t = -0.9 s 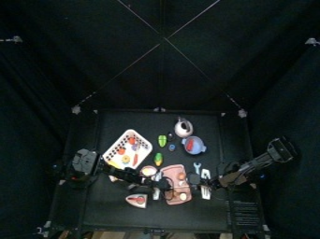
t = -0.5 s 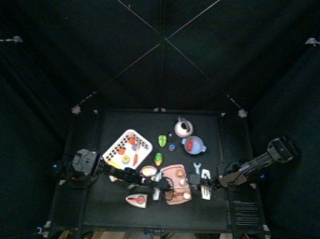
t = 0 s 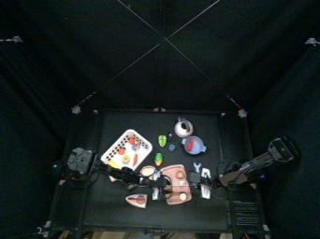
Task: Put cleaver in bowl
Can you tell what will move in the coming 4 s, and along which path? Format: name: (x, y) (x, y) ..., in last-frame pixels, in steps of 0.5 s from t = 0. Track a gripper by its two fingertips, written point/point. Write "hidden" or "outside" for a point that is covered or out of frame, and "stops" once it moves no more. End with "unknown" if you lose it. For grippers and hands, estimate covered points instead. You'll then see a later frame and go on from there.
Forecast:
toy cleaver: (184, 186) (188, 171) (193, 157) (197, 146) stops
robot's left gripper: (173, 186)/(171, 197) (166, 181)/(165, 192) (157, 177)/(156, 188) stops
robot's right gripper: (193, 187)/(193, 183) (195, 182)/(195, 179) (198, 166)/(199, 164) (204, 156)/(207, 154) (203, 154)/(205, 153) (204, 155)/(206, 153) (202, 156)/(205, 154) (200, 157)/(207, 152) (200, 157)/(207, 152)

